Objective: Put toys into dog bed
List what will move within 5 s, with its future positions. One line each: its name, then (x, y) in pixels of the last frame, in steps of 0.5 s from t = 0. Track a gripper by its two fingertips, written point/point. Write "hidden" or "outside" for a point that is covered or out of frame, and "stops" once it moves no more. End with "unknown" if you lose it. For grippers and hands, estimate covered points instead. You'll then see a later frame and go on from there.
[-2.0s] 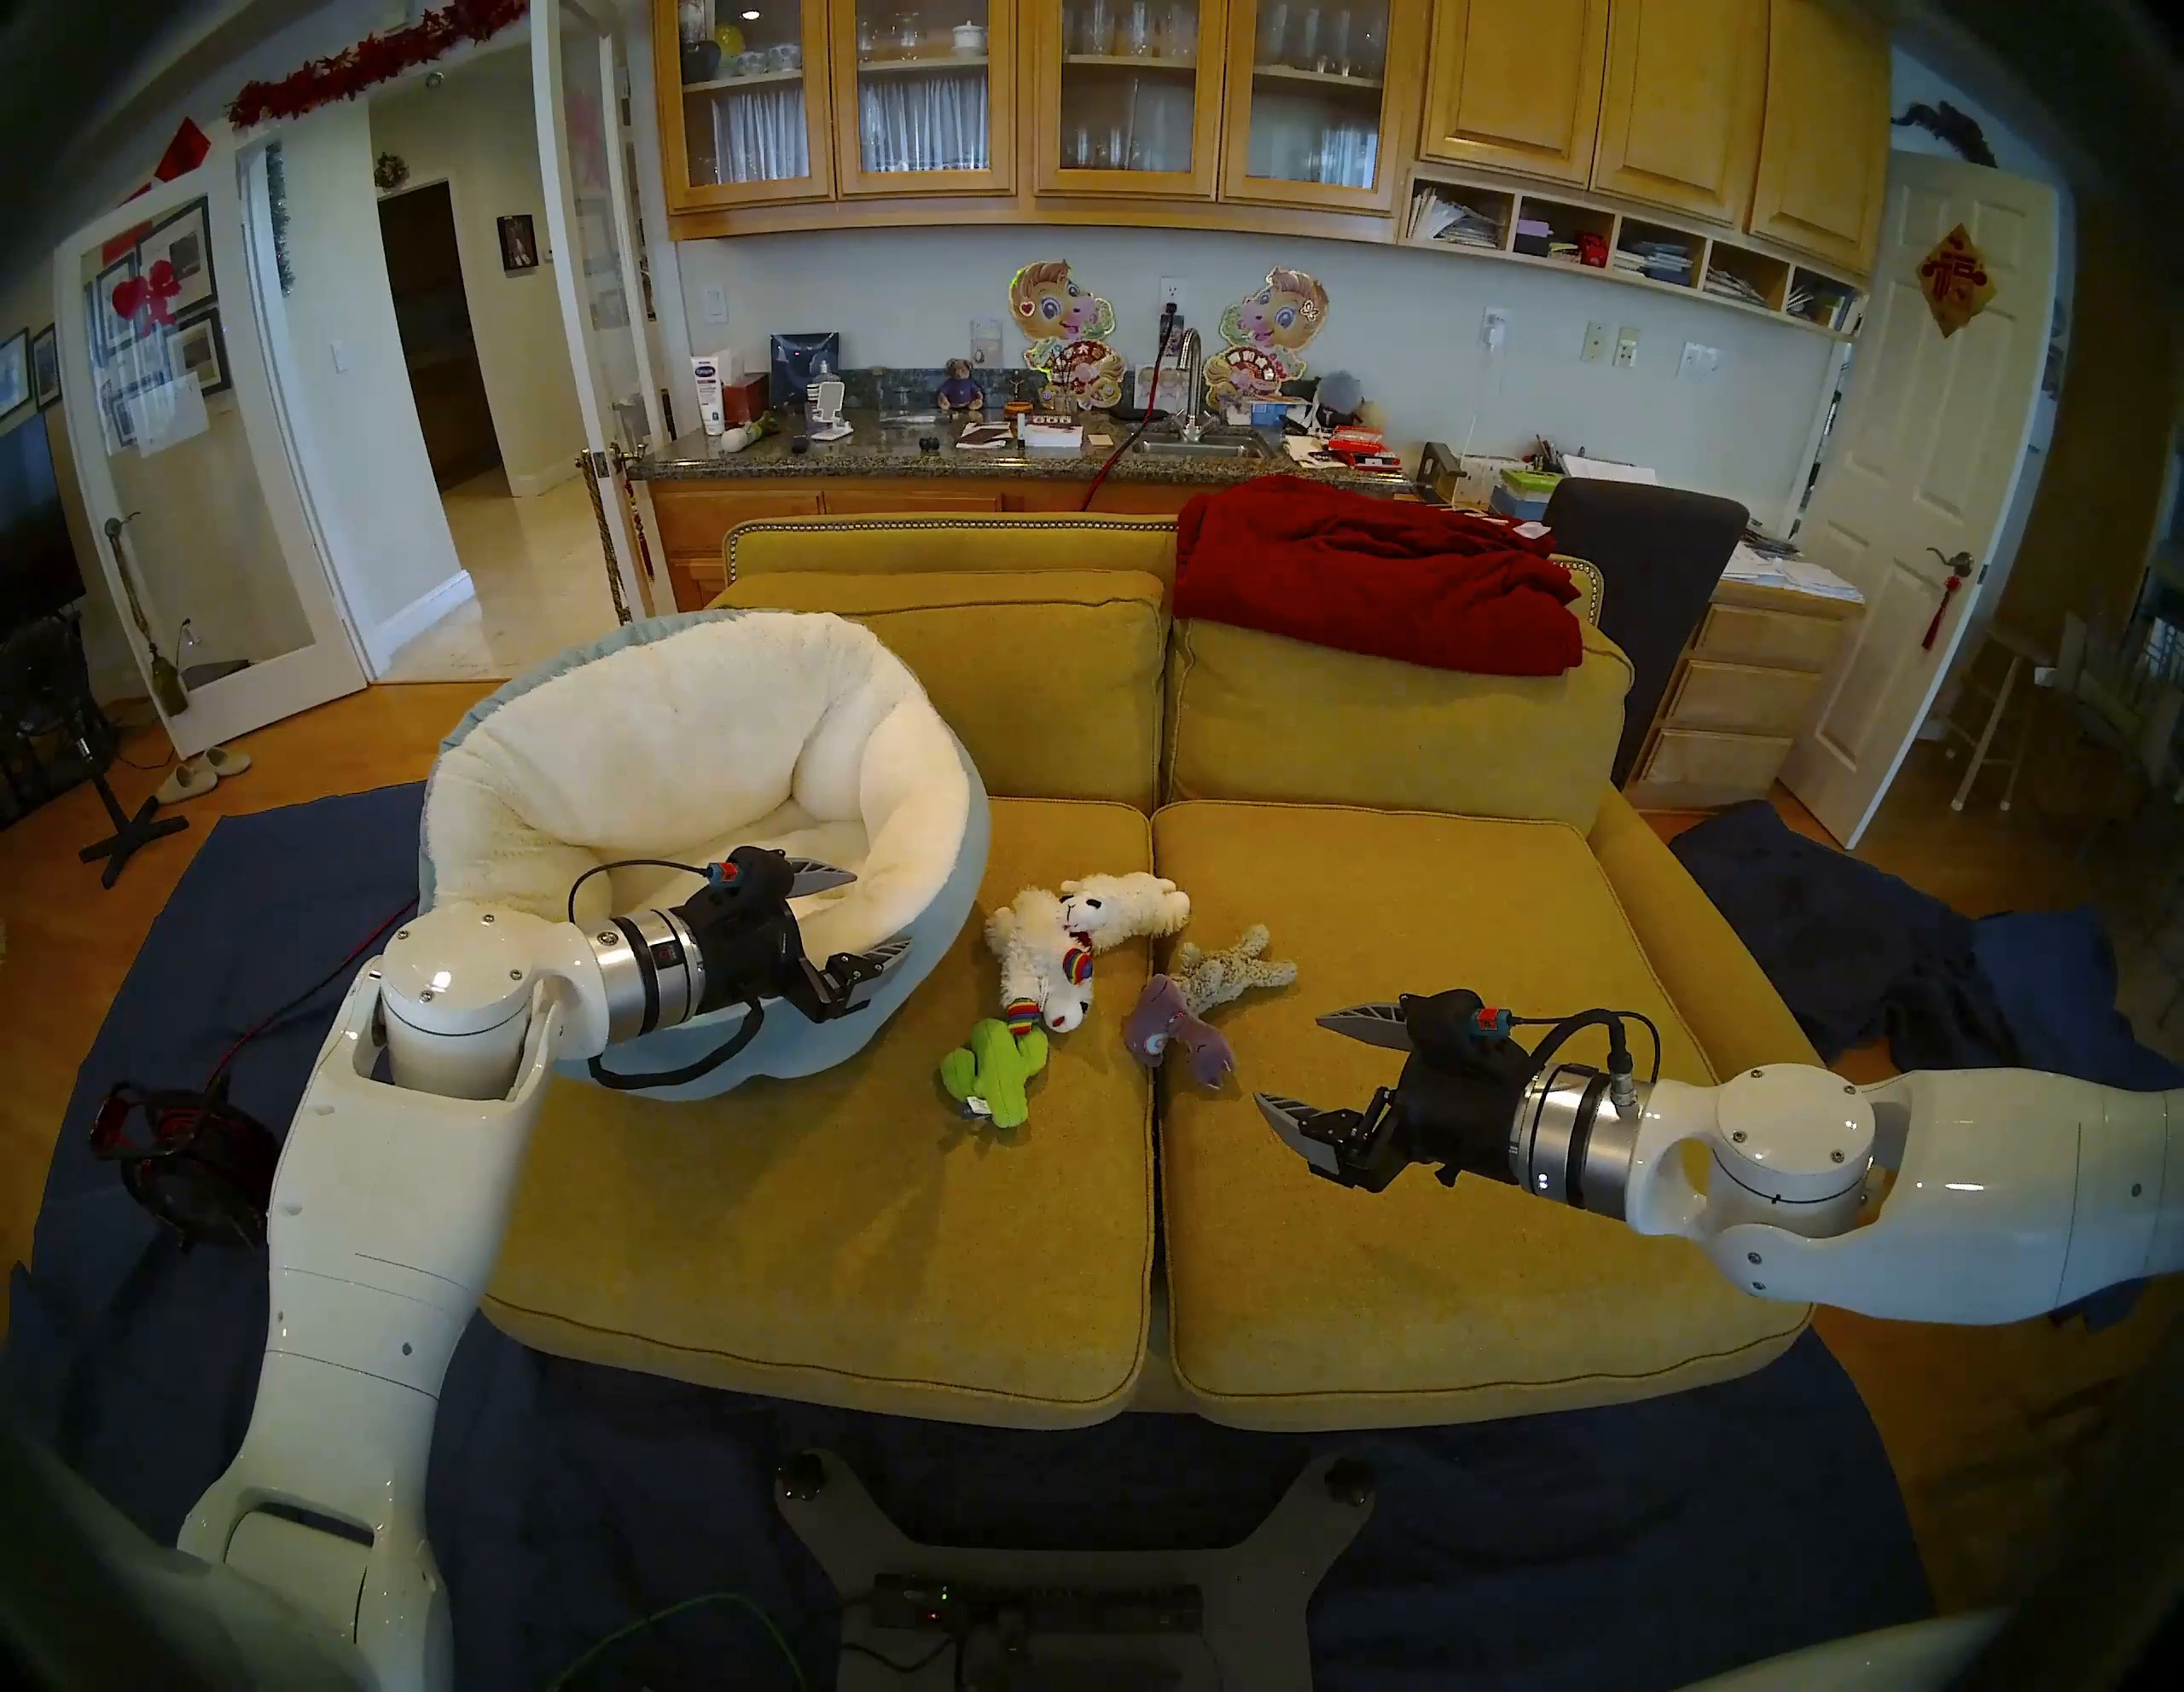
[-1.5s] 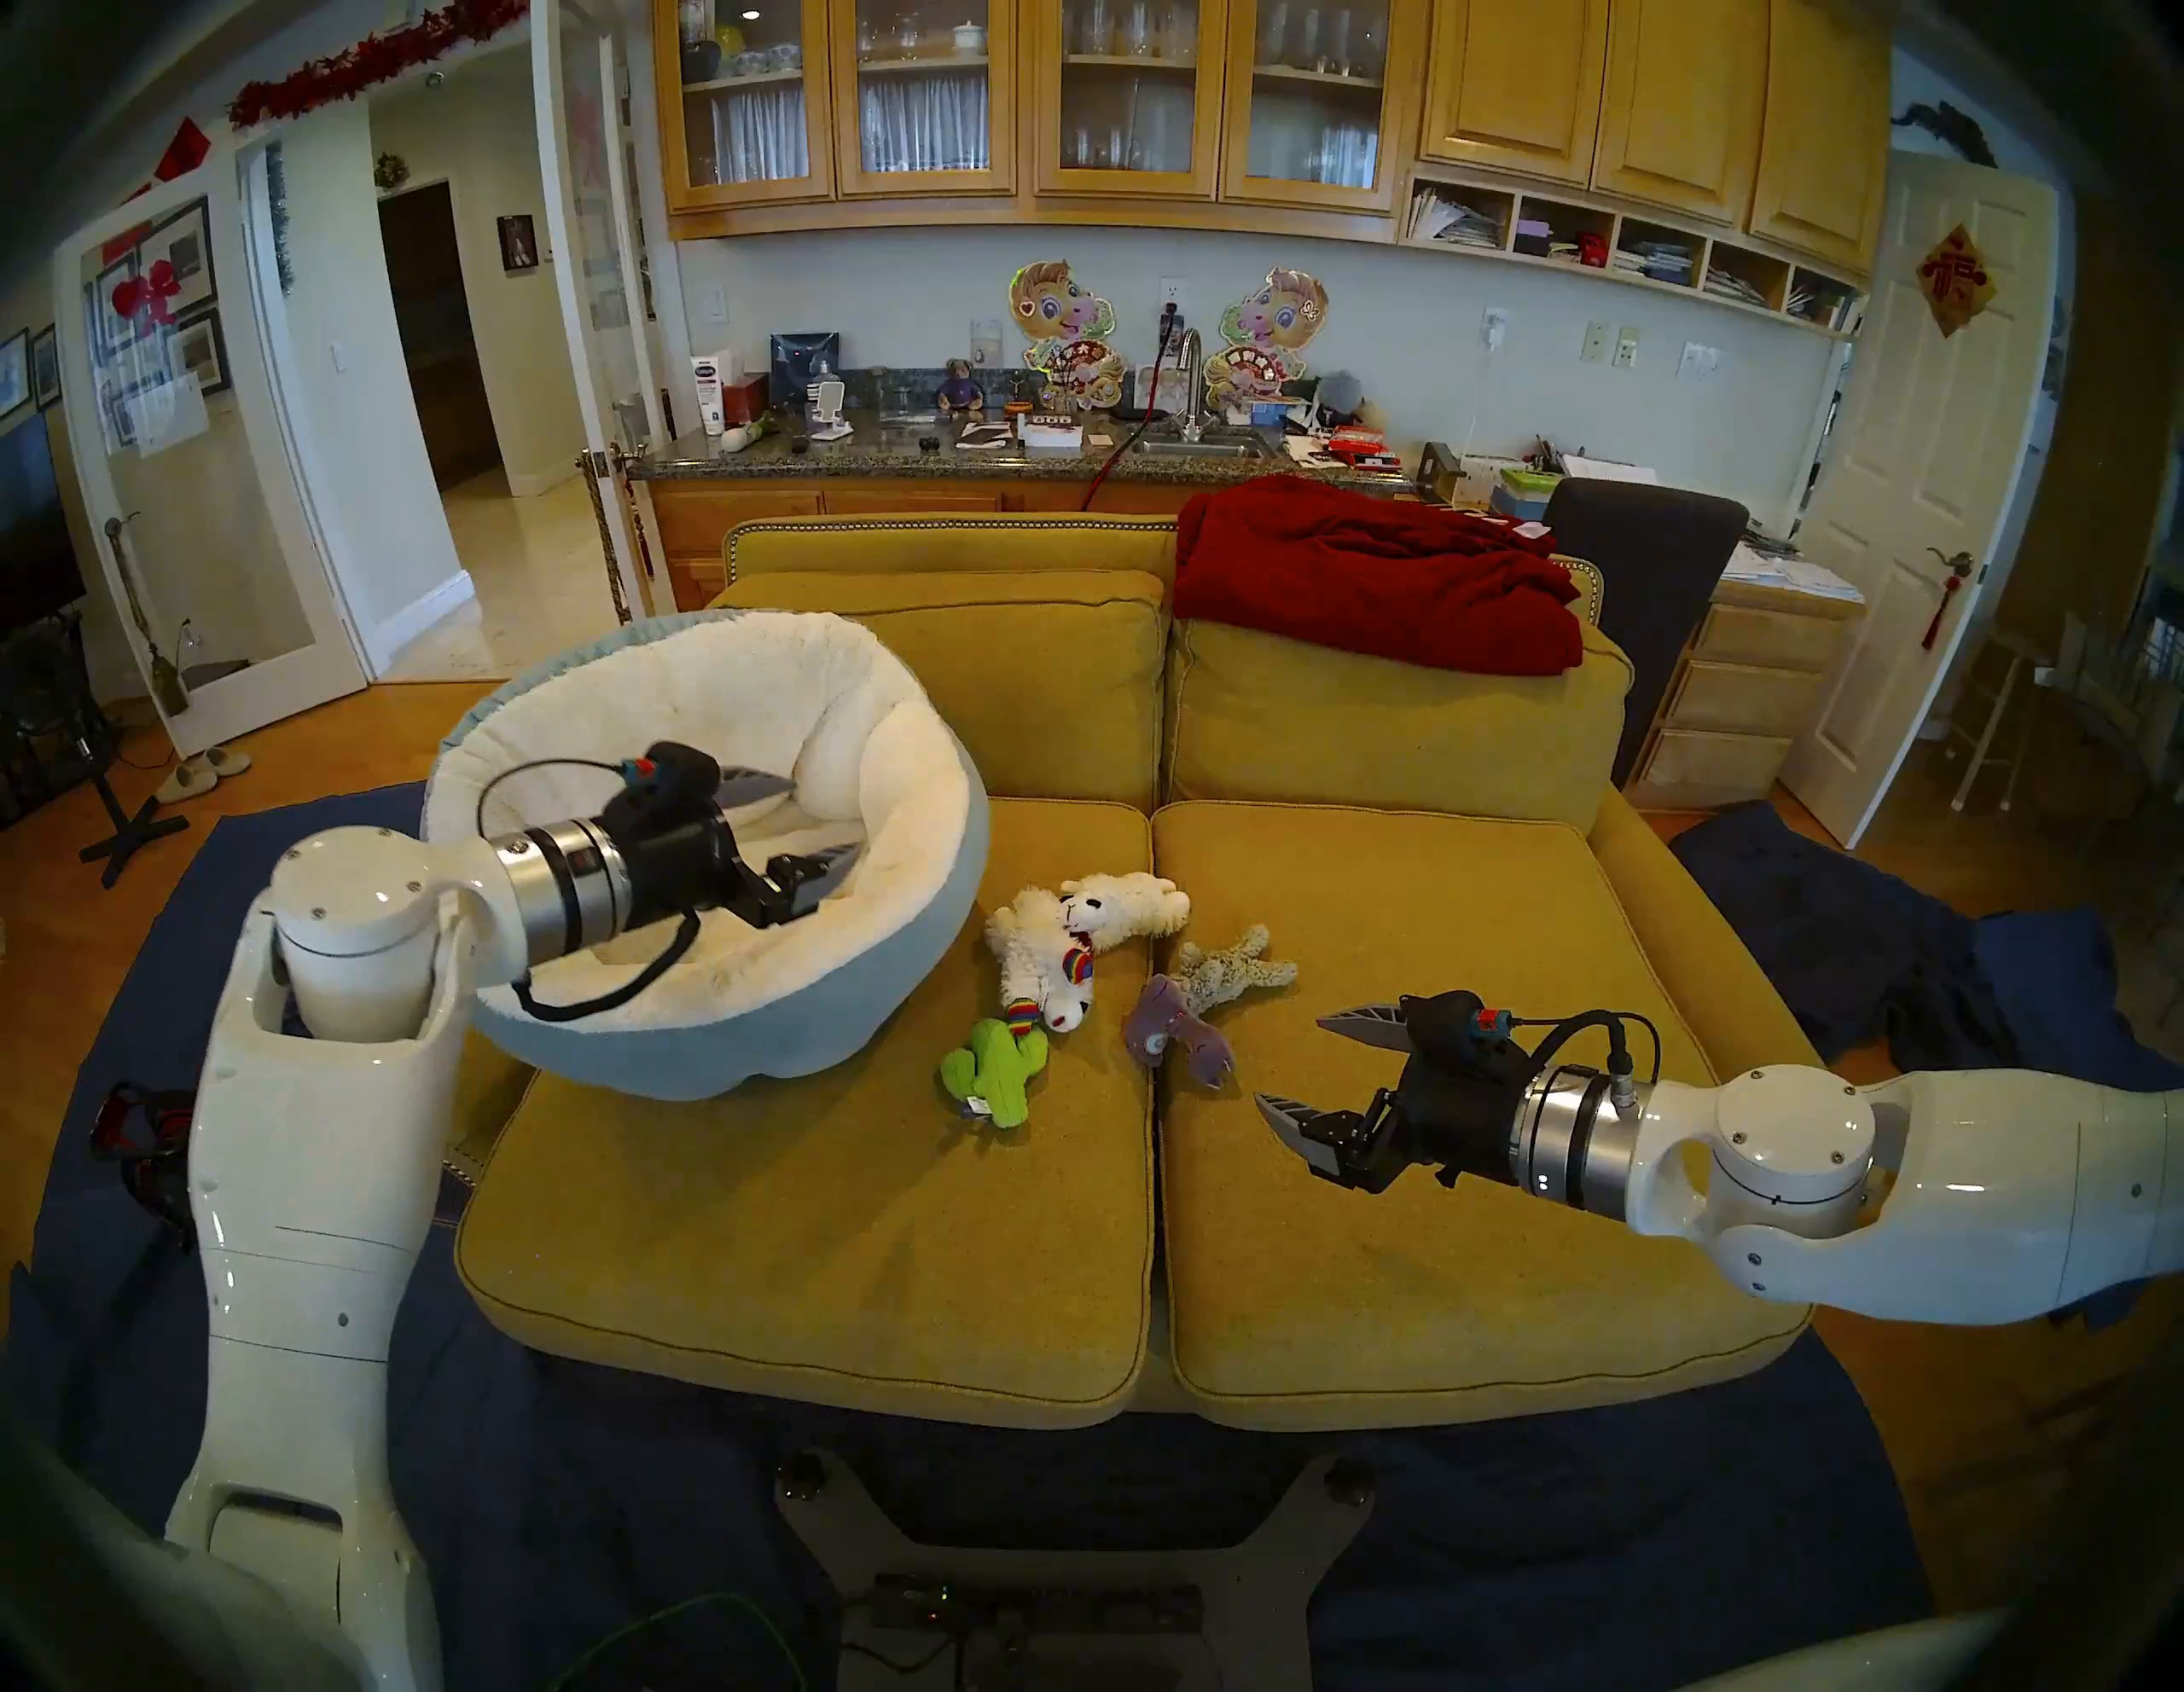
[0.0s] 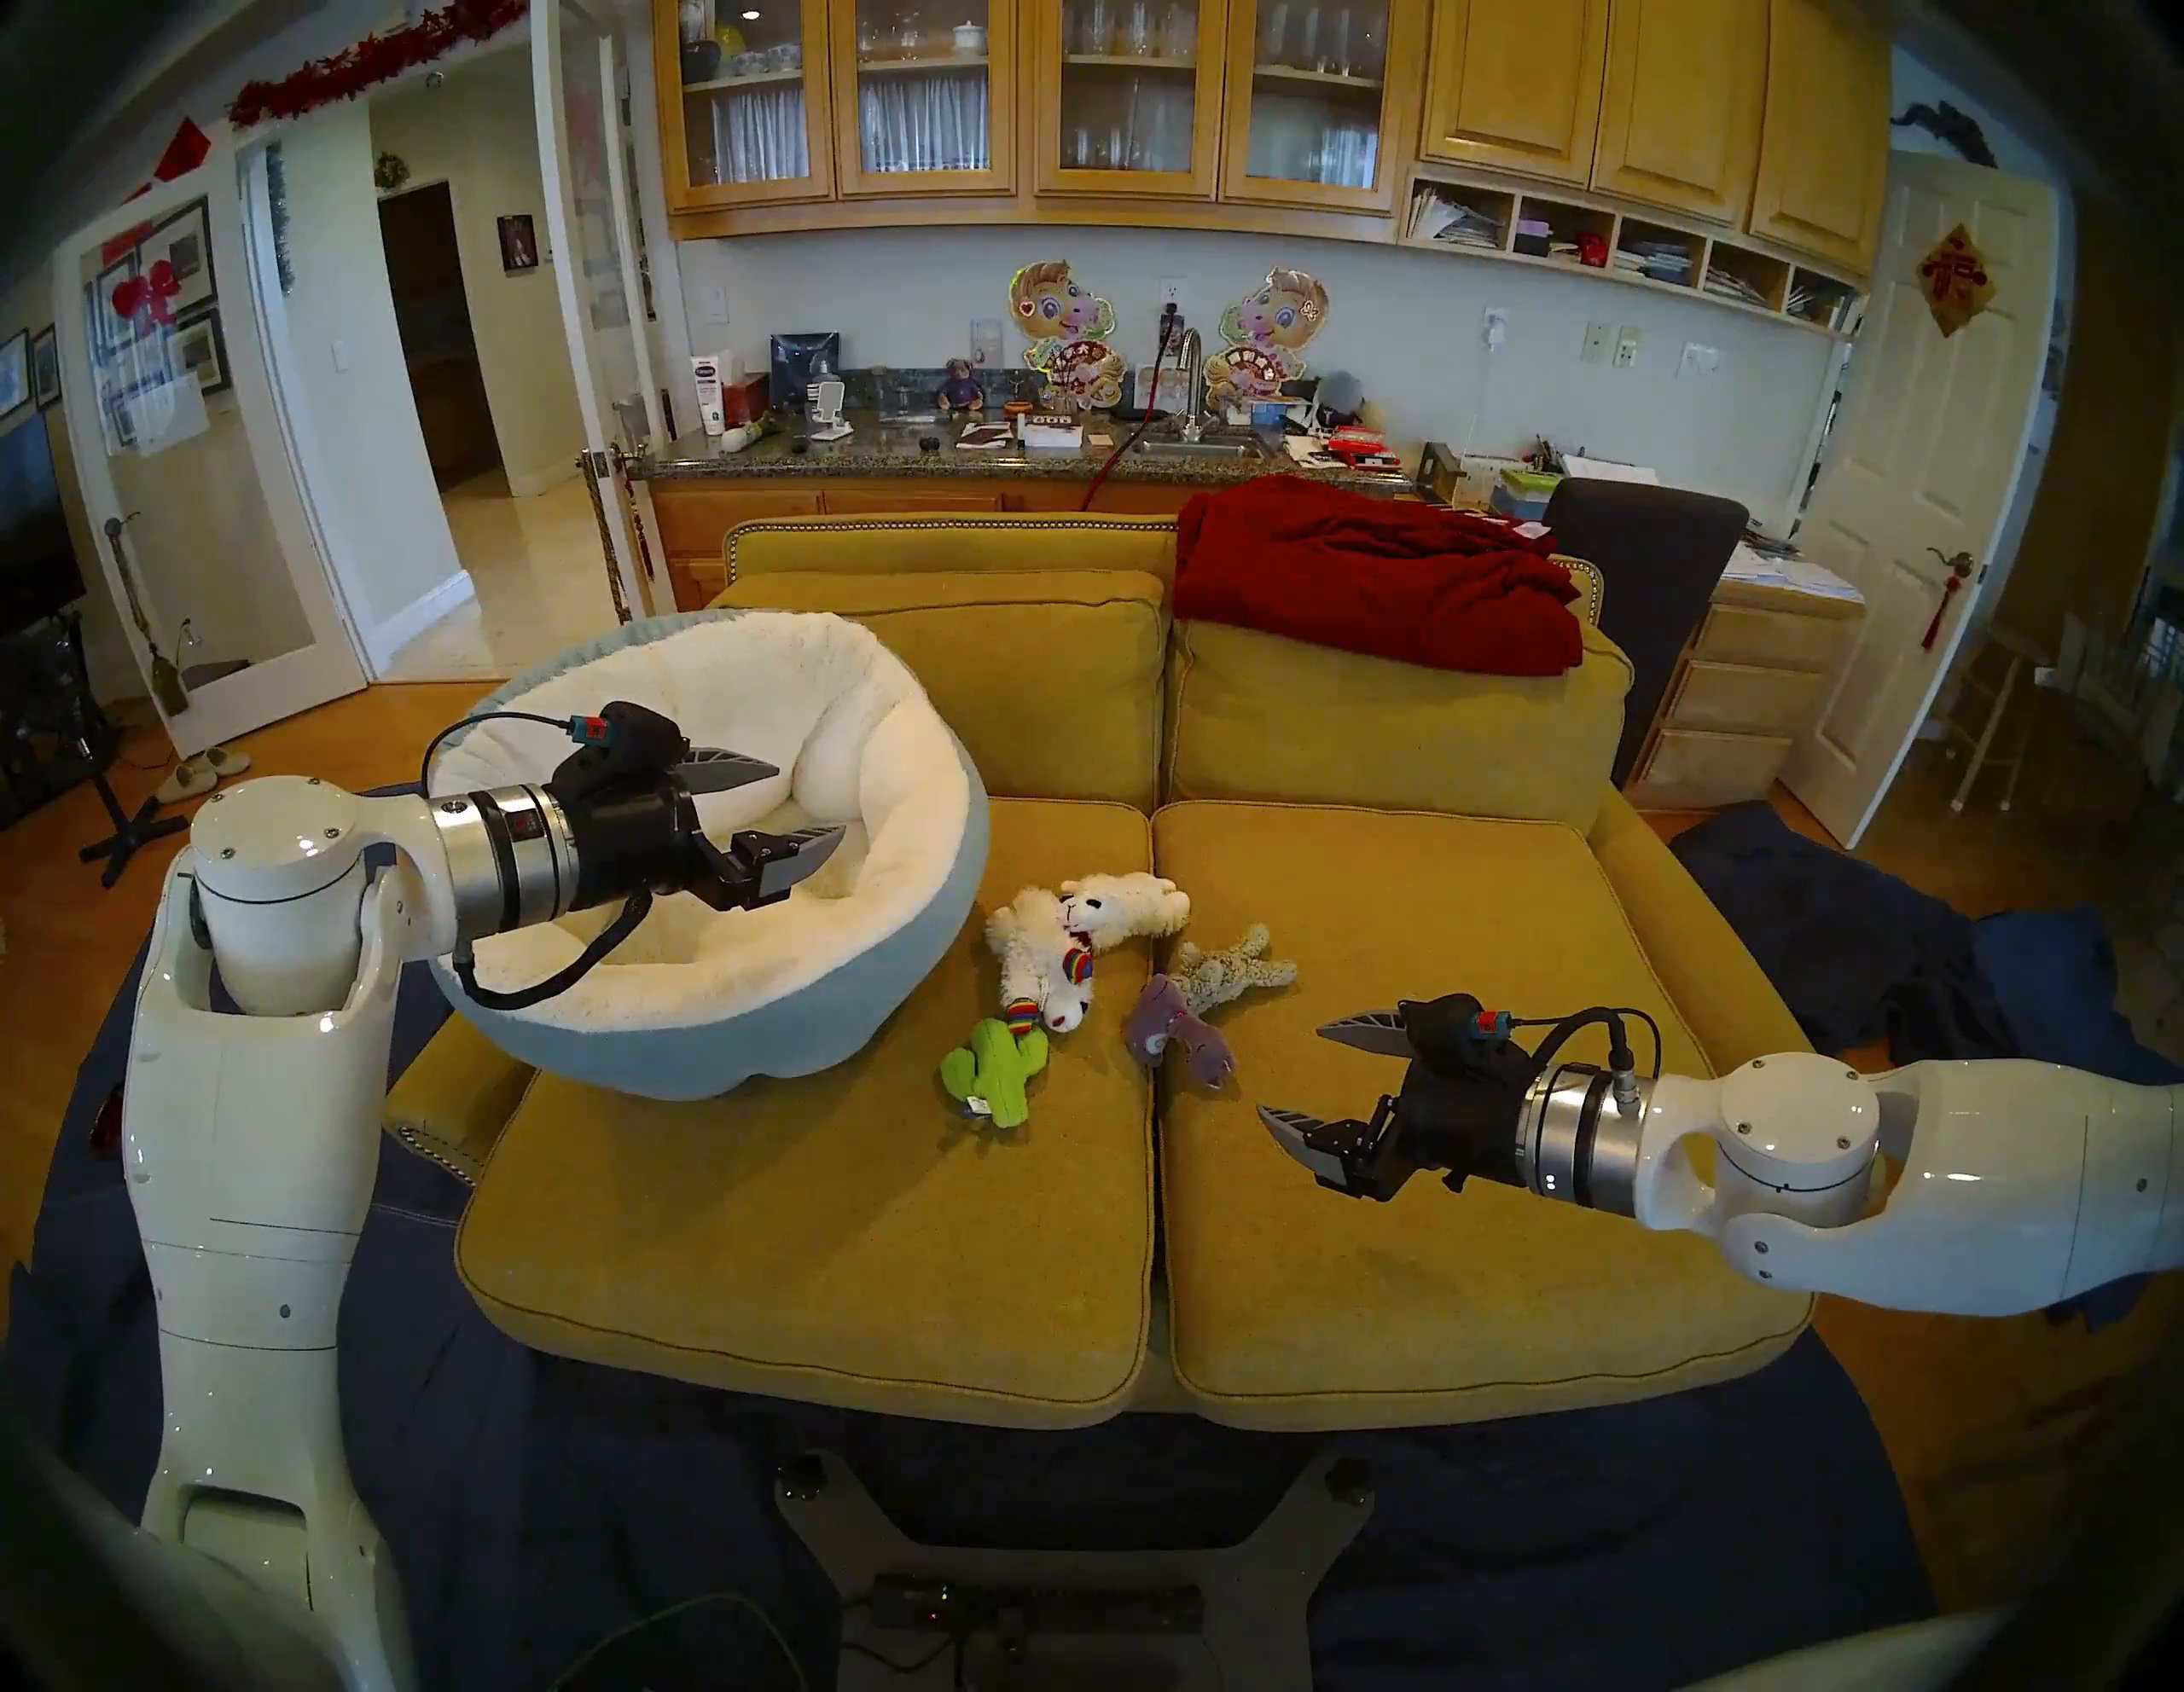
robot's right gripper: (1367, 1045)/(1312, 1120) (1347, 1017)/(1296, 1088) (1296, 1014)/(1242, 1079) (1259, 1045)/(1203, 1105) (1226, 1045)/(1165, 1099) (1233, 1025)/(1168, 1078) (1256, 1017)/(1191, 1070) (1275, 999)/(1213, 1055) (1283, 1014)/(1223, 1069) stops

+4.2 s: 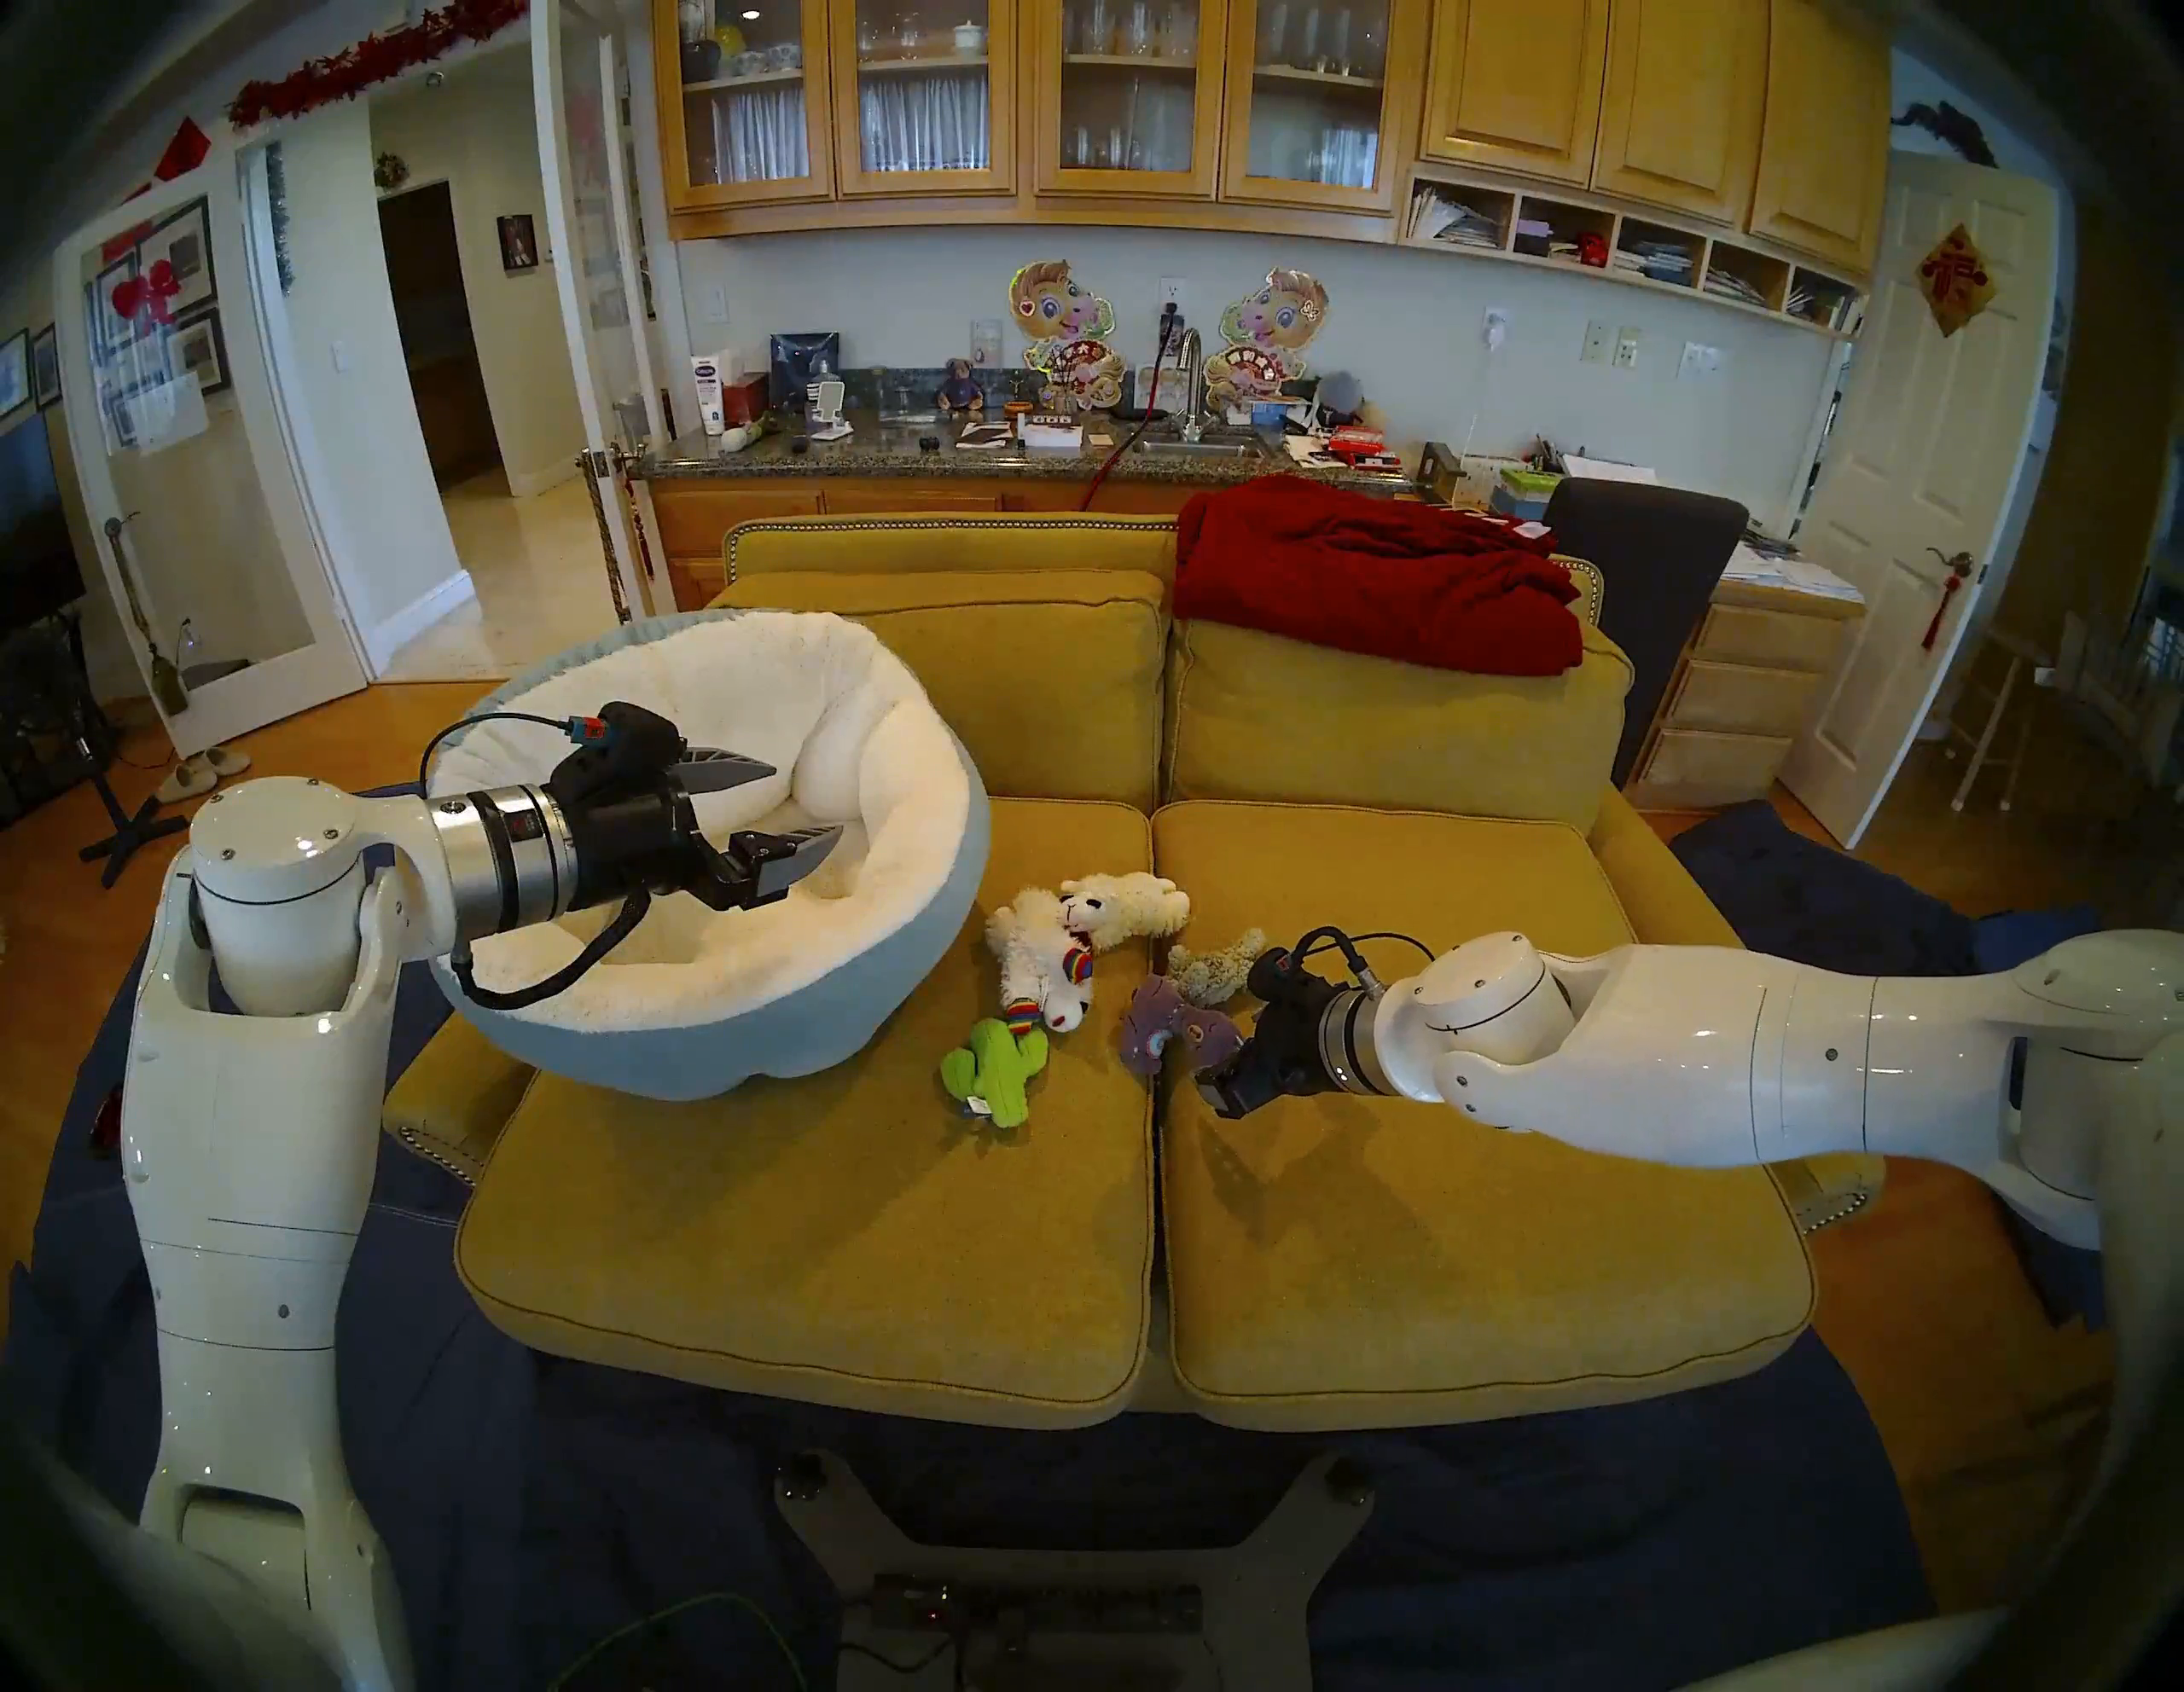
purple plush toy: (1174, 1027) (1174, 1027) (1171, 1027) (1176, 1029) (1204, 967) (1225, 920) (1242, 884) (1224, 879) (1202, 883) (1190, 887) (1182, 888)
robot's left gripper: (722, 774)/(788, 836) (722, 774)/(788, 836) (722, 774)/(788, 836) (722, 775)/(787, 836) (722, 775)/(788, 837) (749, 773)/(811, 837) (848, 808)/(890, 897) (913, 843)/(947, 937) (921, 815)/(961, 884) (987, 840)/(1027, 908) (1019, 878)/(1052, 954)
robot's right gripper: (1277, 1020)/(1218, 1074) (1268, 1024)/(1210, 1075) (1242, 1048)/(1236, 1053) (1246, 1057)/(1244, 1059) (1289, 996)/(1288, 998) (1302, 942)/(1300, 944) (1341, 921)/(1339, 923) (1336, 922)/(1334, 924) (1318, 931)/(1316, 933) stops

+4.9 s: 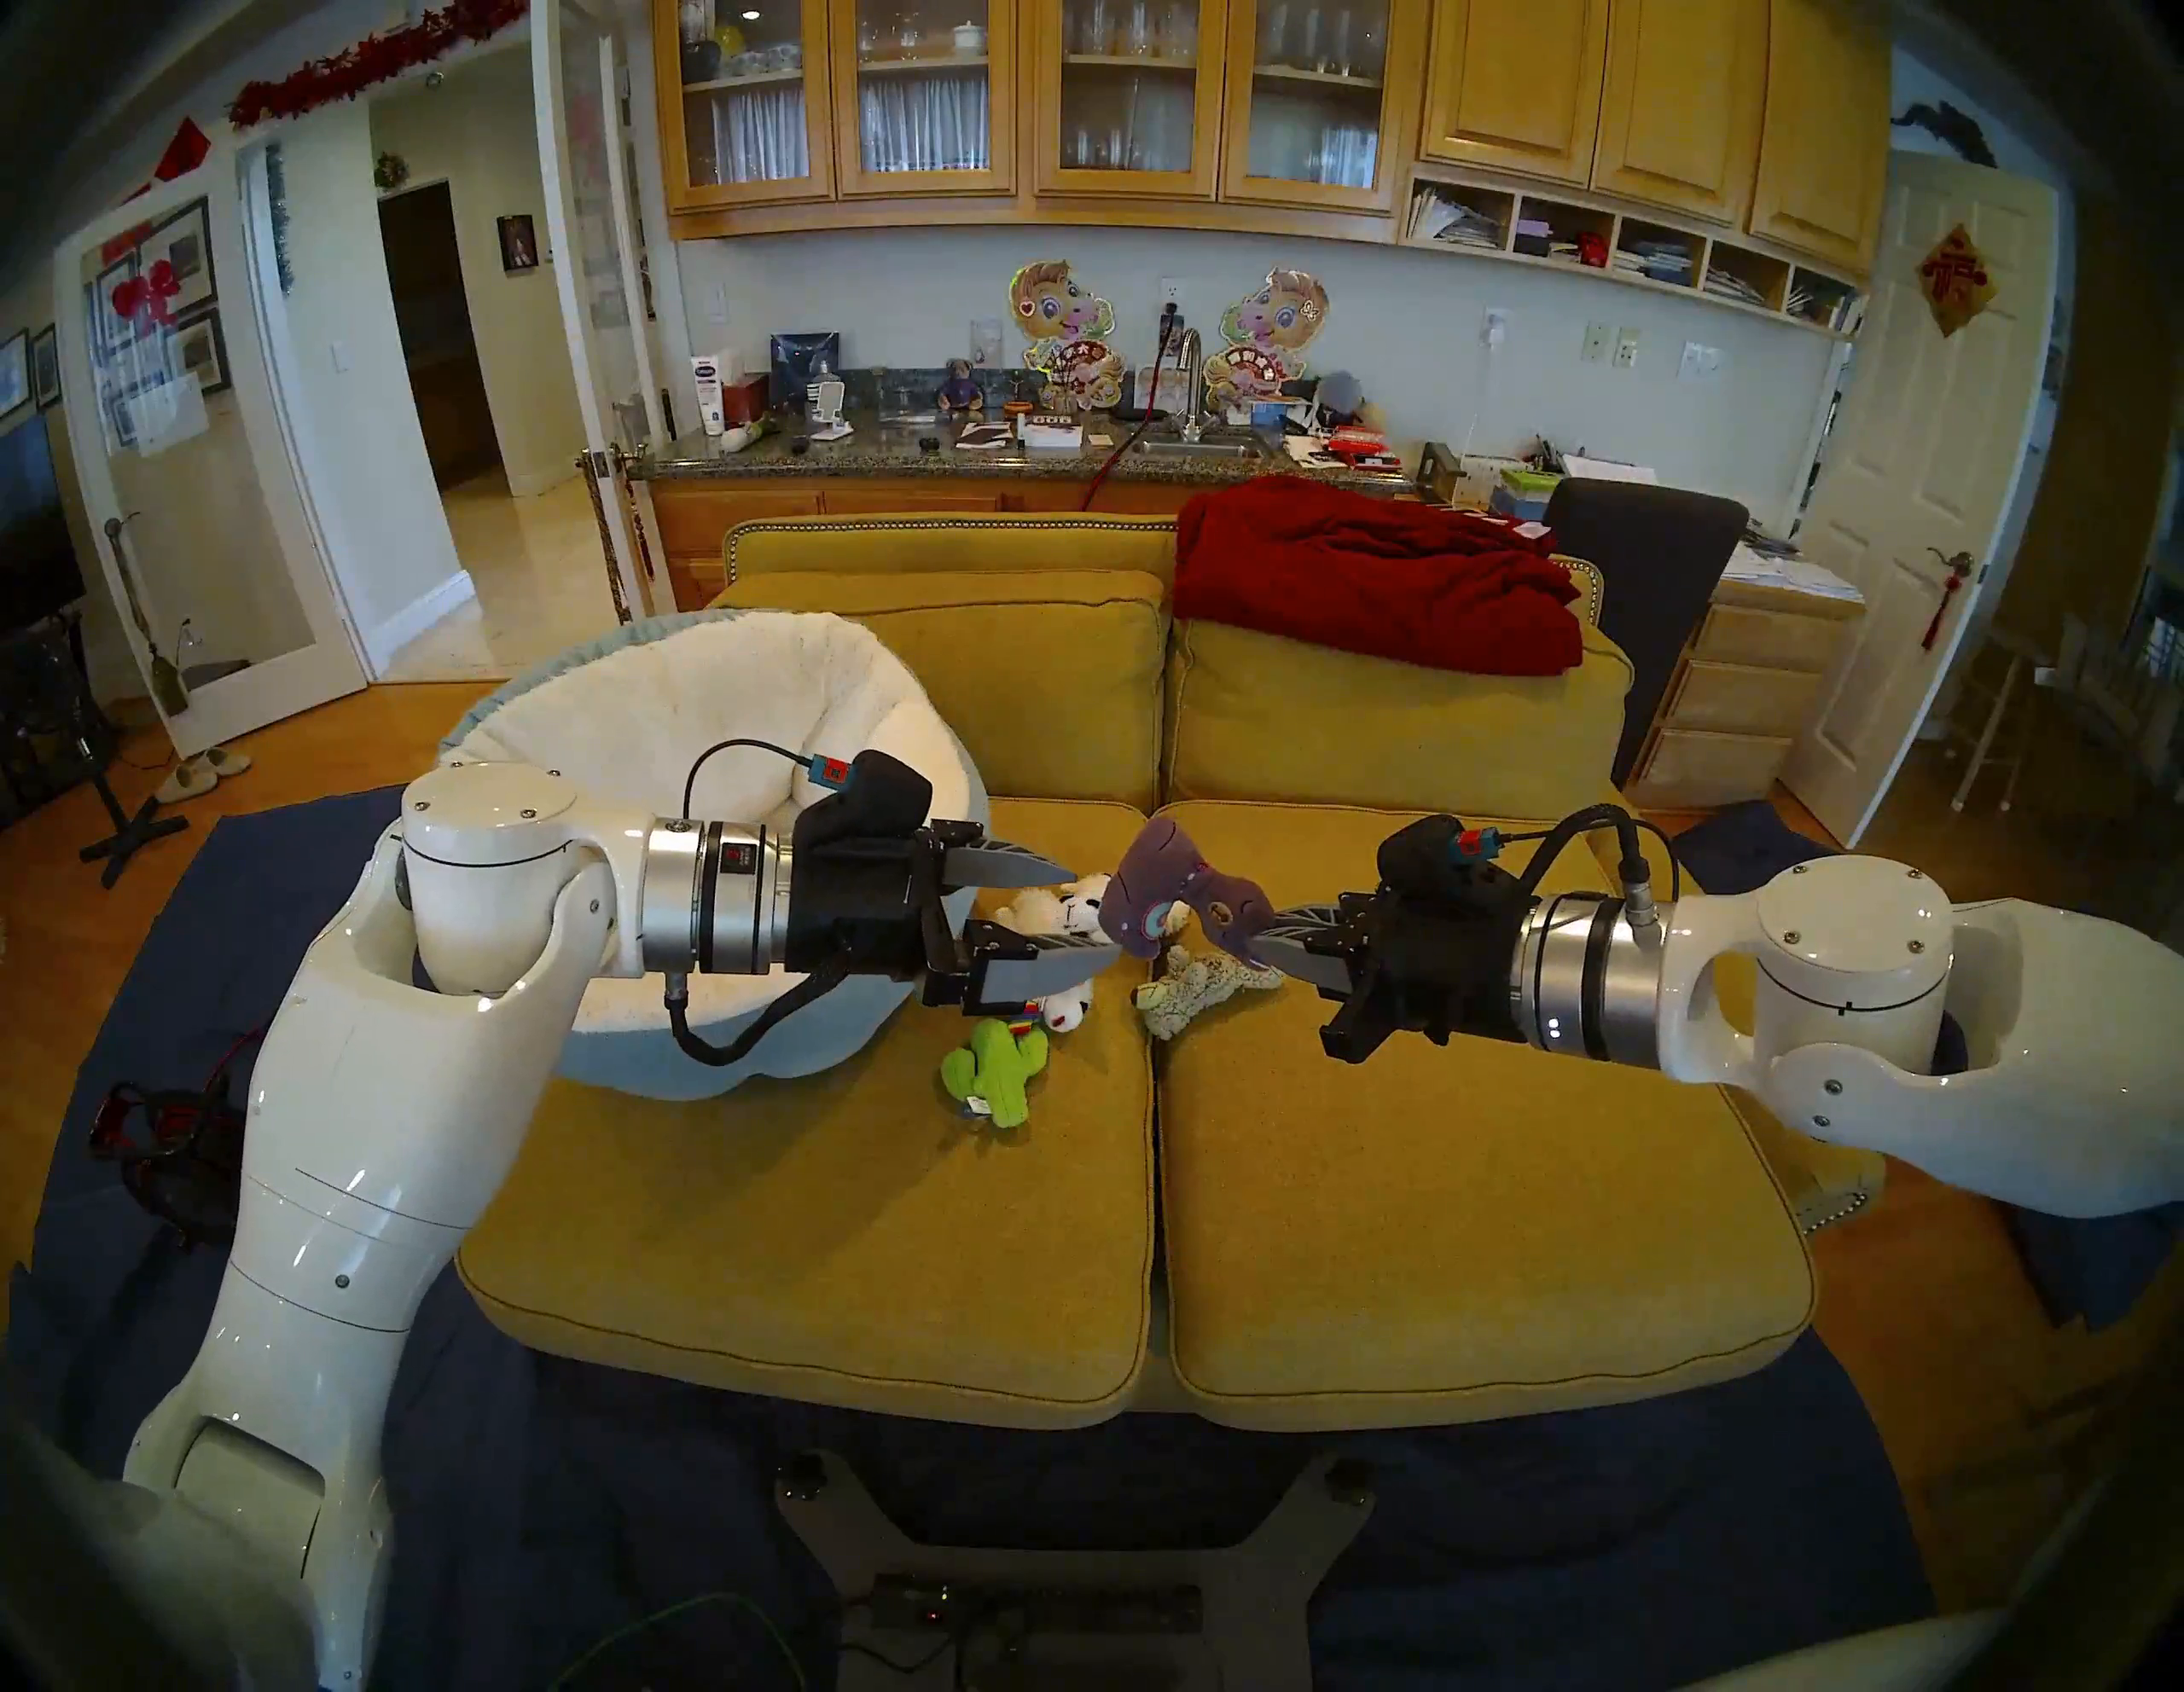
purple plush toy: (1184, 887) (1174, 890) (1159, 903) (1135, 905) (1110, 910) (1109, 918) (1113, 918) (1095, 918) (985, 859) (878, 809) (780, 794)
robot's left gripper: (1014, 871)/(1048, 945) (1018, 887)/(1046, 965) (1003, 885)/(1028, 964) (989, 882)/(1012, 961) (993, 878)/(1015, 957) (1005, 895)/(1014, 924) (1009, 903)/(1011, 910) (986, 899)/(988, 906) (897, 855)/(900, 861) (791, 787)/(796, 792) (696, 778)/(702, 782)
robot's right gripper: (1309, 940)/(1308, 942) (1302, 941)/(1300, 943) (1295, 952)/(1294, 954) (1274, 952)/(1272, 955) (1254, 963)/(1252, 965) (1248, 976)/(1247, 979) (1245, 978)/(1244, 981) (1287, 929)/(1236, 1020) (1321, 952)/(1269, 1038) stops

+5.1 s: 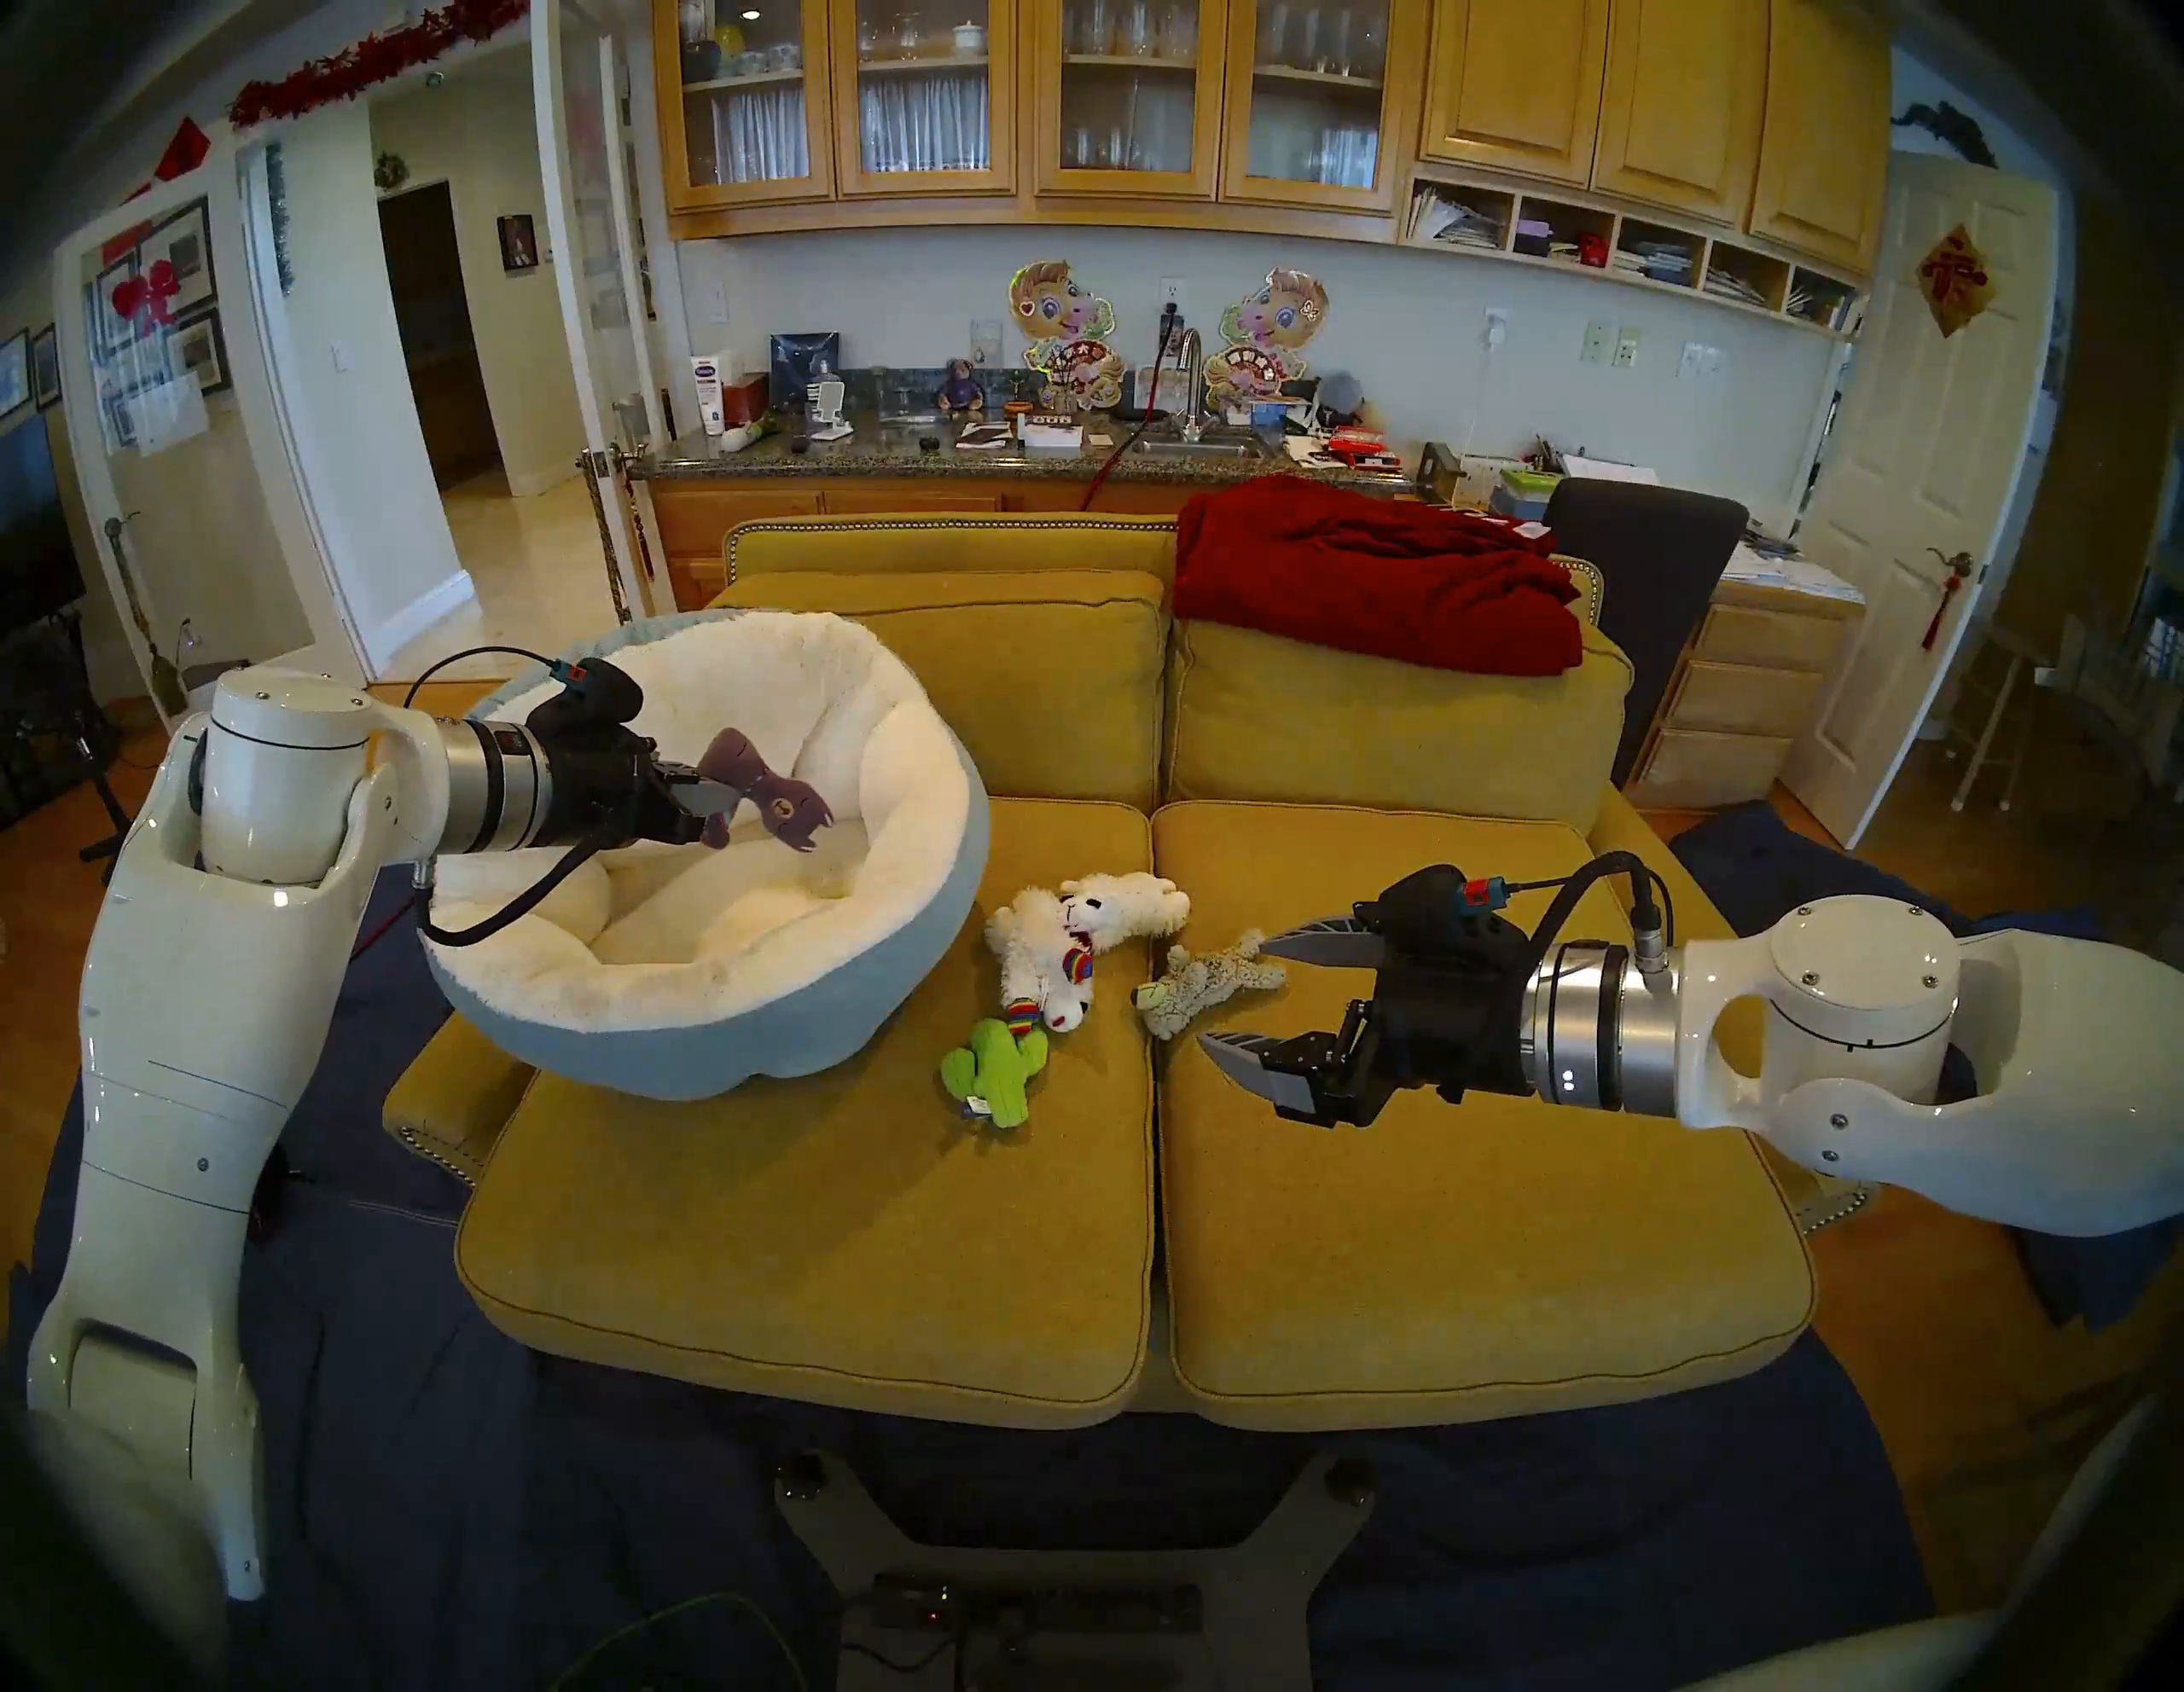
purple plush toy: (761, 791) (734, 808) (624, 948) stops
robot's left gripper: (685, 782)/(691, 785) (664, 799)/(673, 804) (629, 762)/(703, 800) (701, 731)/(768, 776) (787, 799)/(845, 856) (808, 804)/(862, 867) stops
robot's right gripper: (1321, 956)/(1267, 1041) (1322, 956)/(1268, 1041) (1322, 956)/(1268, 1041) (1323, 957)/(1269, 1041) (1325, 961)/(1271, 1046) (1326, 963)/(1272, 1048) (1329, 967)/(1277, 1052) (1348, 954)/(1295, 1034) (1343, 952)/(1286, 1024) (1308, 969)/(1255, 1037) (1277, 975)/(1233, 1041)

